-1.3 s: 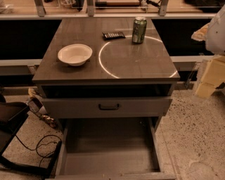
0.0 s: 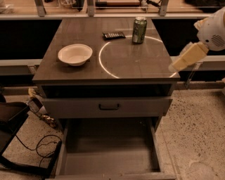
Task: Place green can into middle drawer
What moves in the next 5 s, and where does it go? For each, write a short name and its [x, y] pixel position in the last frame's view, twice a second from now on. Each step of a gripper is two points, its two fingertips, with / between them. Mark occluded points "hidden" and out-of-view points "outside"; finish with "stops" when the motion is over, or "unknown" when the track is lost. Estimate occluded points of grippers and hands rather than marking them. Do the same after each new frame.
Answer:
robot gripper: [171, 69]/[173, 63] [165, 55]/[166, 50] [158, 41]/[159, 38] [153, 40]/[154, 37] [140, 35]/[141, 33] [129, 33]/[130, 31] [121, 33]/[122, 31] [122, 37]/[123, 35] [125, 39]/[126, 37] [129, 38]/[131, 36] [136, 31]/[137, 29]

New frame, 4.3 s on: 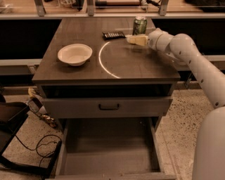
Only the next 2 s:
green can: [139, 30] [139, 30] [140, 28] [139, 26] [136, 25]
robot gripper: [127, 40]/[129, 38] [134, 33]/[135, 31] [141, 22]/[143, 20] [147, 12]/[149, 11] [147, 11]/[149, 9]

